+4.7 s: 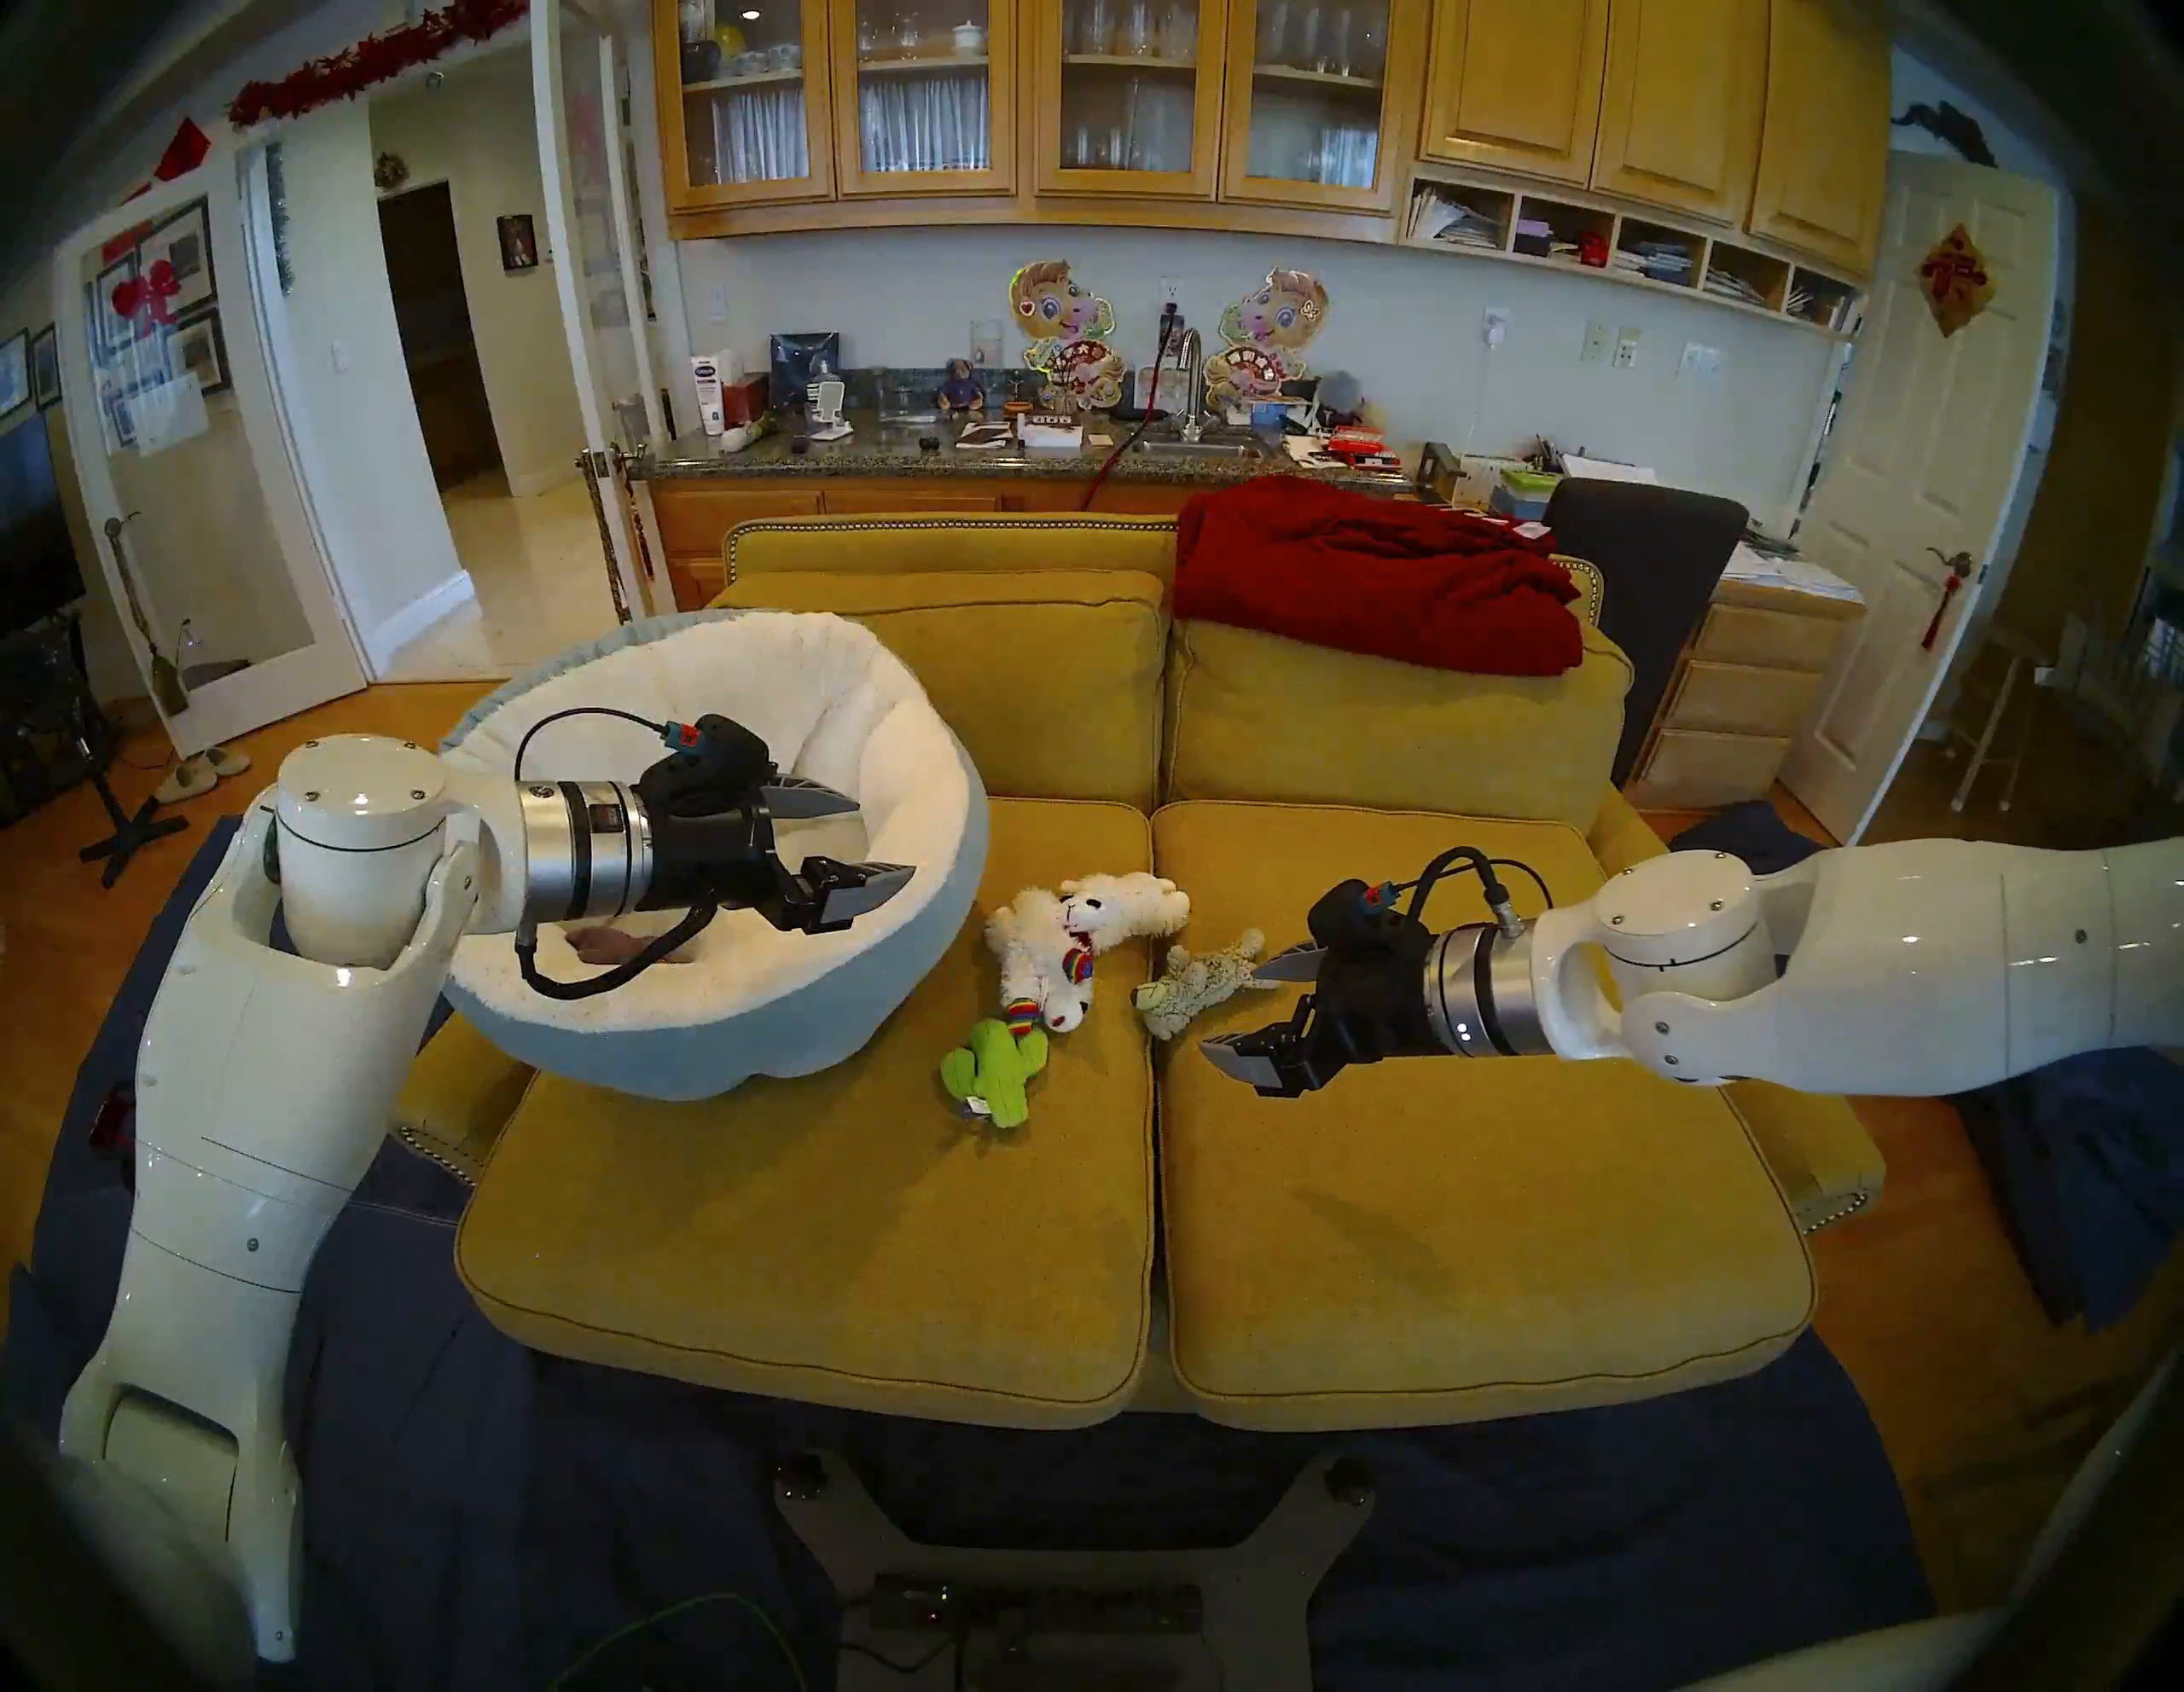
grey-green fuzzy plush toy: (1205, 986) (1205, 986) (1204, 986) (1203, 988) (1202, 989) (1191, 997) (1180, 1007) (1177, 1012) (1177, 1012) (1177, 1022) (1175, 1071)
robot's right gripper: (1297, 973)/(1248, 1040) (1257, 976)/(1217, 1042) (1231, 976)/(1192, 1039) (1236, 932)/(1198, 991) (1263, 941)/(1223, 995) (1239, 977)/(1202, 1033) (1196, 1021)/(1192, 1029) (1181, 1041)/(1180, 1043) (1201, 994)/(1200, 996) (1219, 992)/(1219, 994) (1216, 1038)/(1215, 1040)

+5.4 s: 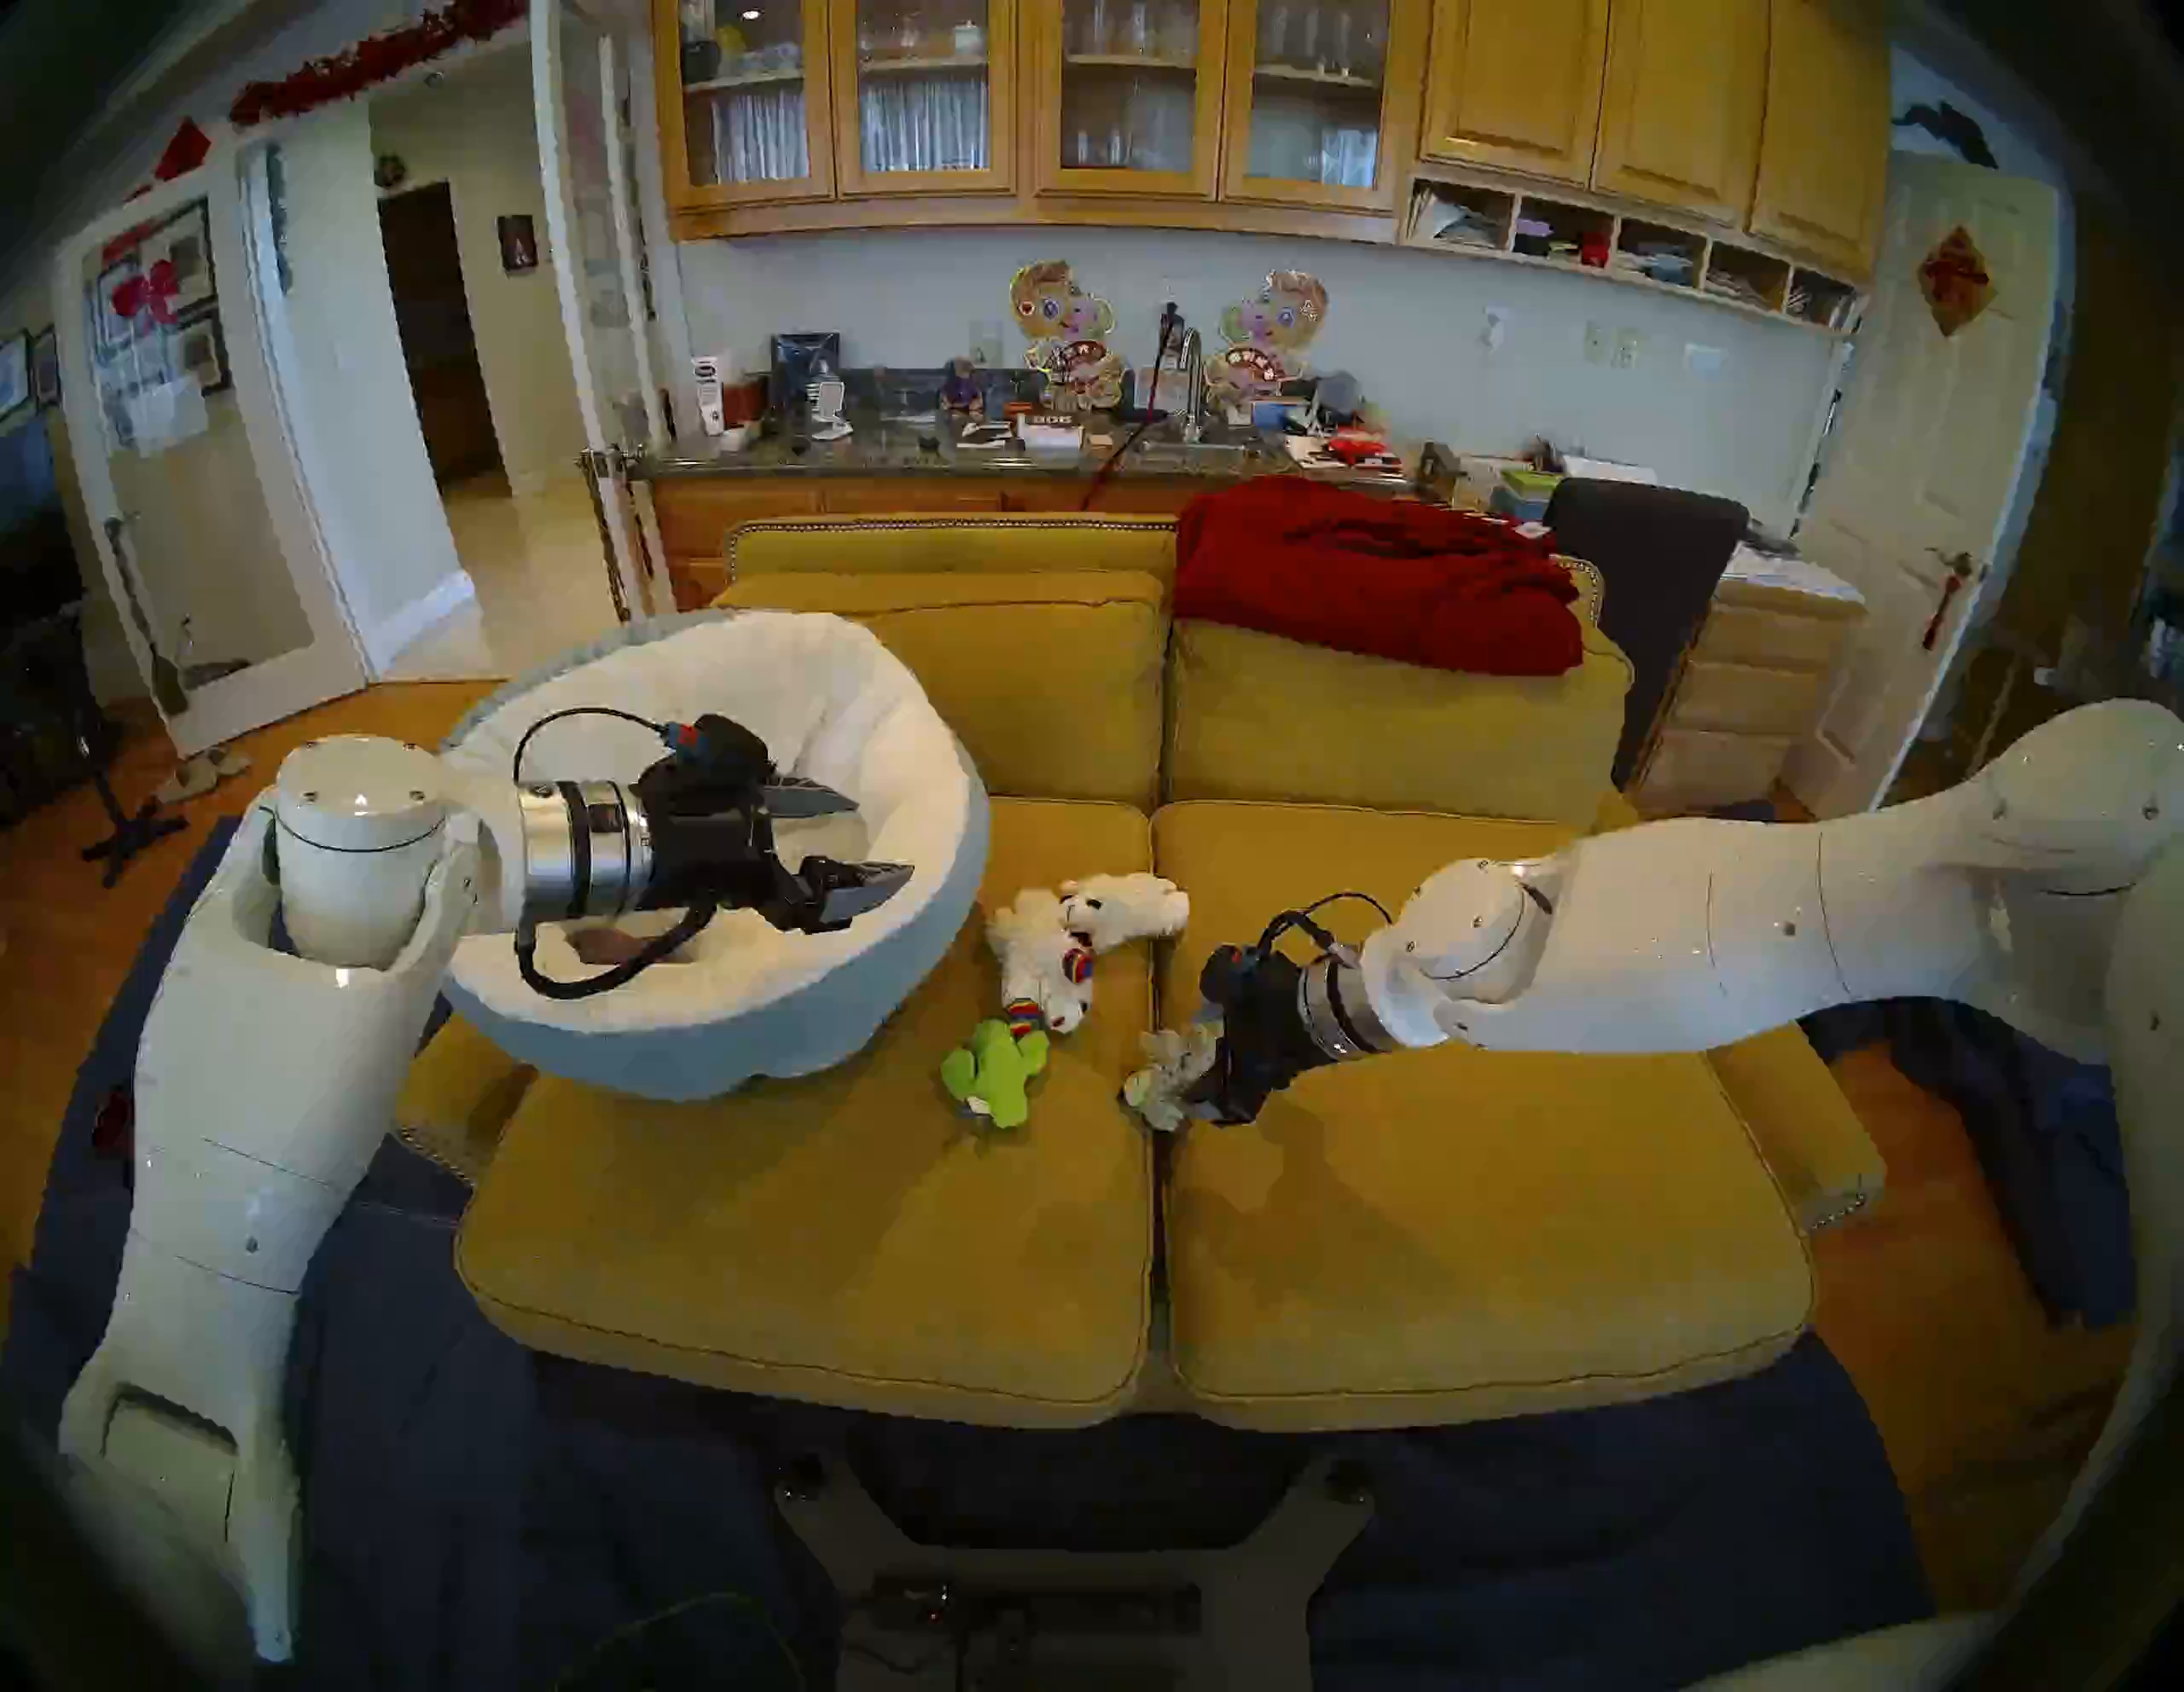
grey-green fuzzy plush toy: (1177, 1071) (1177, 1071) (1175, 1074) (1168, 1037) (1160, 991) (1157, 961) (1157, 942) (1187, 938) (1218, 928) (1210, 908) (1185, 899)
robot's left gripper: (805, 801)/(859, 868) (805, 801)/(859, 867) (805, 801)/(859, 867) (805, 801)/(859, 867) (804, 802)/(858, 868) (804, 803)/(858, 870) (811, 803)/(863, 870) (848, 797)/(888, 872) (929, 860)/(954, 949) (951, 874)/(970, 973) (1008, 909)/(1020, 1017)
robot's right gripper: (1218, 1021)/(1199, 1075) (1222, 1007)/(1199, 1081) (1224, 1018)/(1203, 1091) (1196, 1069)/(1193, 1080) (1207, 1001)/(1204, 1009) (1195, 946)/(1193, 953) (1214, 940)/(1212, 947) (1254, 939)/(1252, 946) (1294, 930)/(1291, 937) (1290, 911)/(1288, 919) (1266, 899)/(1264, 907)

